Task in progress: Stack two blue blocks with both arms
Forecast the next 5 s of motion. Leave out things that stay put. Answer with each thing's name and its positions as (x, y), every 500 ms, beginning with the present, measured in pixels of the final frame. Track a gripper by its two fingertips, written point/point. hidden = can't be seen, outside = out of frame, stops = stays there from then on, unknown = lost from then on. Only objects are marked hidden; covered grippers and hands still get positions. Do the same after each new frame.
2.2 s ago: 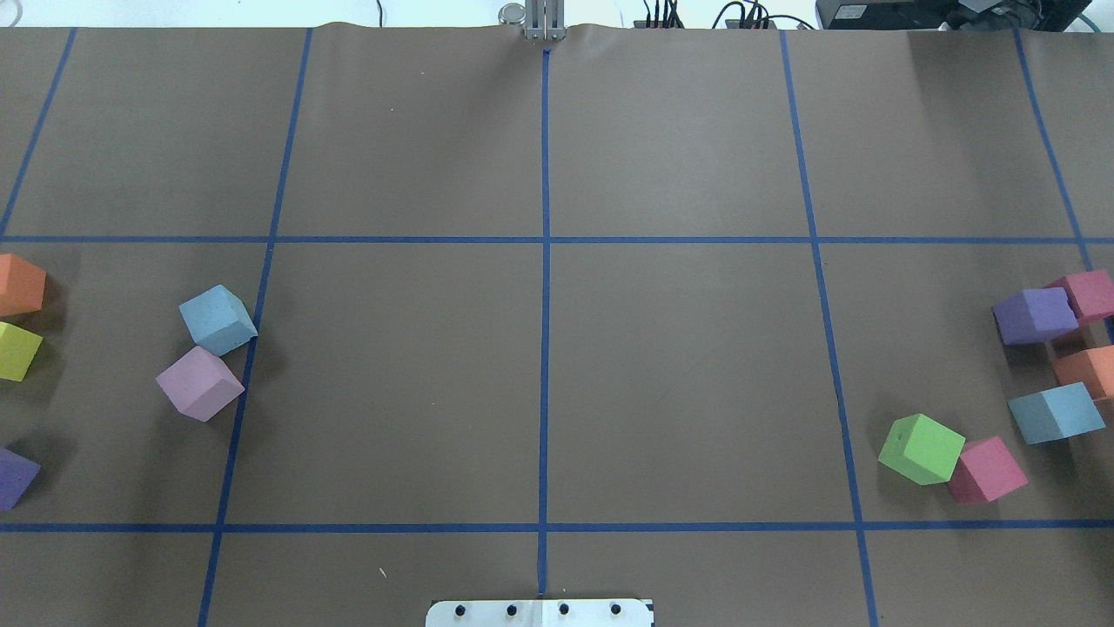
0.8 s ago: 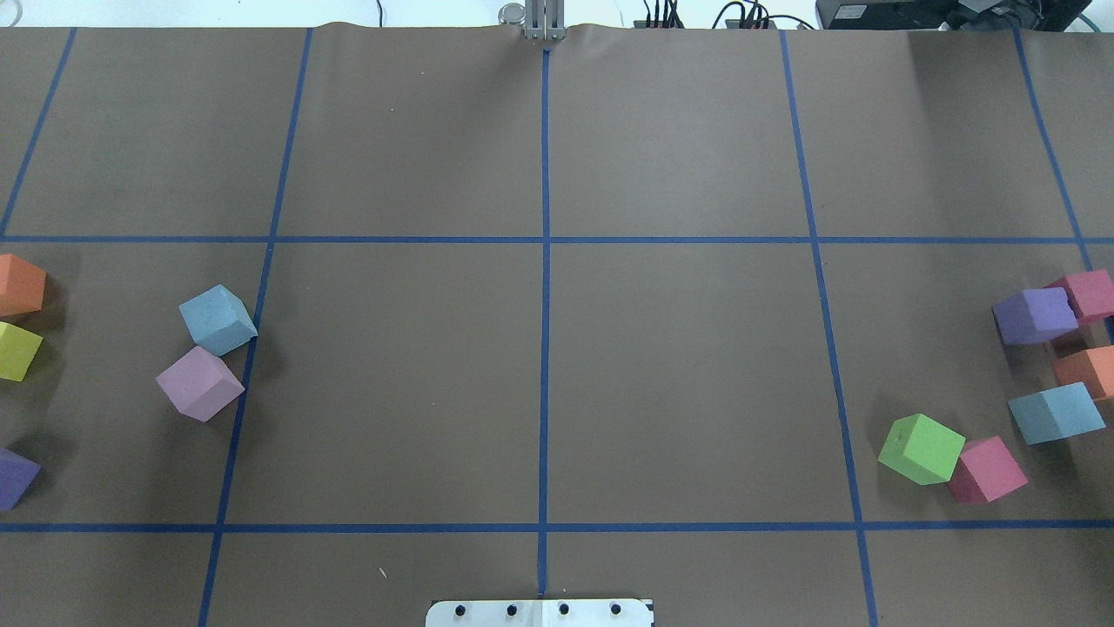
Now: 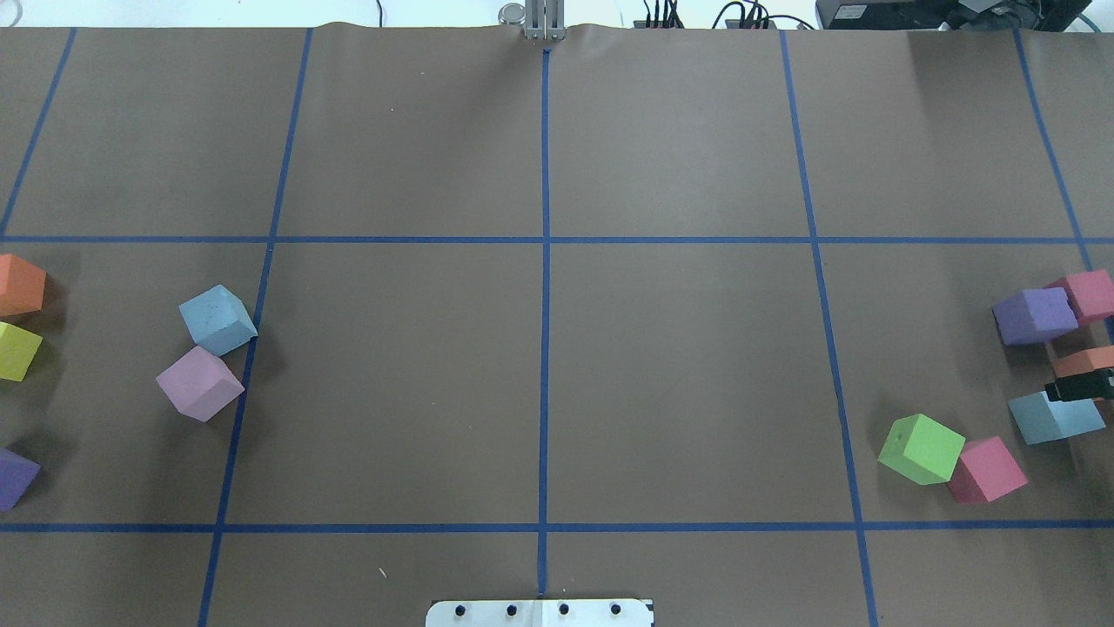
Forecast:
light blue block: (1055, 413) (1055, 413) (1055, 413) (1055, 413) (1048, 405) (1002, 346) (938, 261) (815, 261) (674, 291) (534, 321) (540, 325)
robot's right gripper: (1034, 393)/(1094, 384) (1030, 414)/(1091, 404) (1023, 421)/(1082, 409) (1015, 434)/(1069, 422) (1012, 432)/(1046, 423) (1011, 367)/(1041, 363) (876, 262)/(908, 260) (659, 271)/(699, 269) (529, 313)/(568, 312) (509, 343)/(547, 342) (513, 350)/(551, 349)

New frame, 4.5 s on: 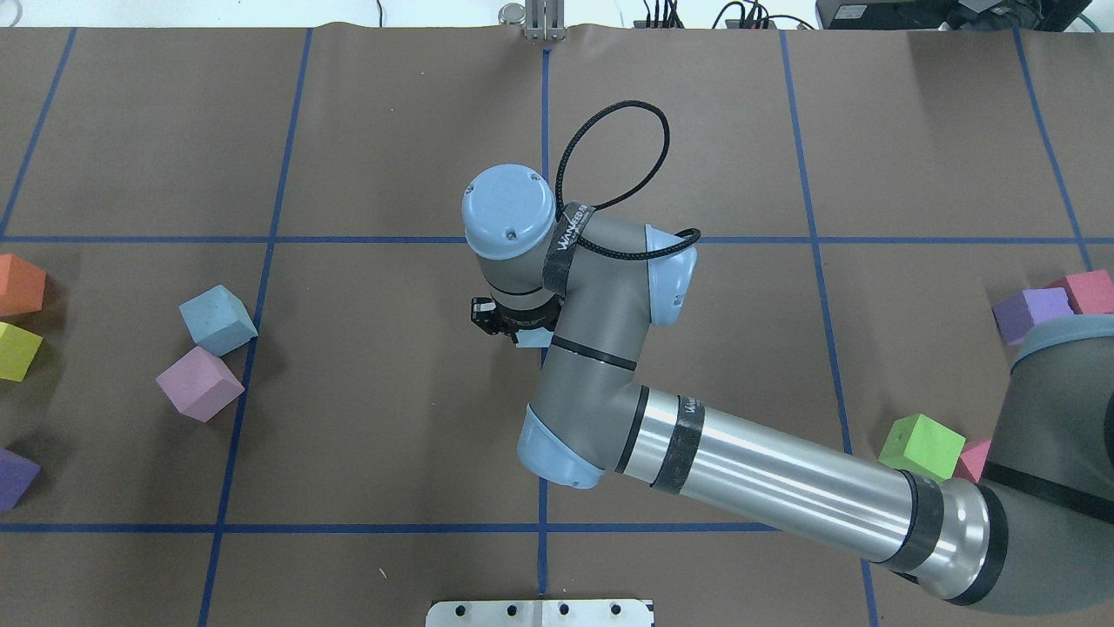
robot's left gripper: outside outside outside outside outside outside outside (23, 211)/(90, 205) (103, 262)/(168, 237) (184, 321)/(245, 290) (181, 335)/(245, 308)
robot's right gripper: (509, 343)/(547, 341) (513, 350)/(551, 349) (516, 352)/(552, 351) (504, 349)/(555, 348) (503, 300)/(575, 299) (645, 203)/(719, 196) (893, 187)/(961, 163) outside outside outside outside

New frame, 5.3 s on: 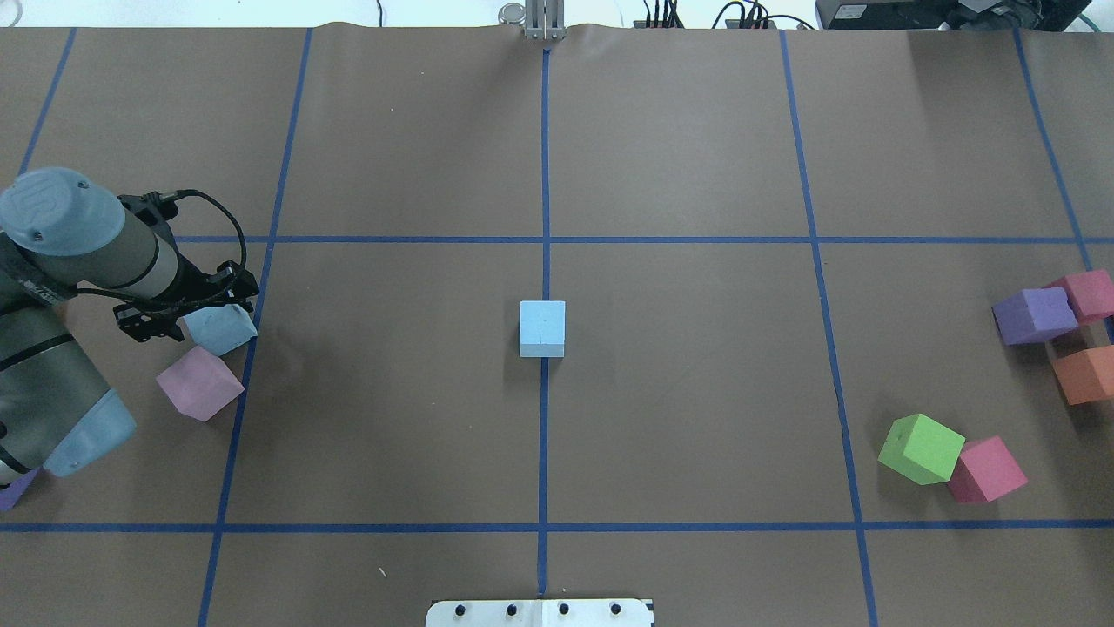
light blue block: (218, 320) (218, 320) (223, 318) (282, 288) (414, 276) (486, 280) (532, 289) (536, 300) (538, 309) stops
robot's left gripper: (184, 333)/(248, 308) (192, 329)/(255, 307) (210, 324)/(251, 313) (303, 274)/(346, 265) (429, 273)/(472, 276) (499, 267)/(541, 272) (516, 288)/(557, 295) (520, 299)/(560, 307) (519, 307)/(559, 315) stops

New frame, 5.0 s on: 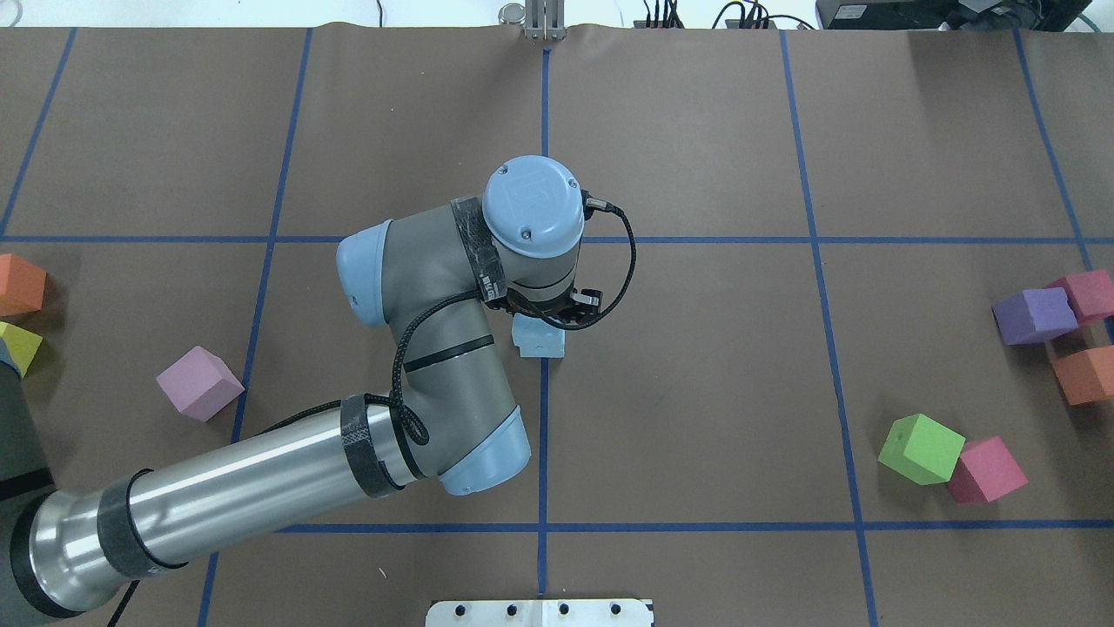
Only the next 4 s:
robot's left gripper: (518, 313)/(565, 322) (511, 289)/(580, 300) (408, 216)/(480, 218) (161, 179)/(230, 196) outside outside outside outside outside

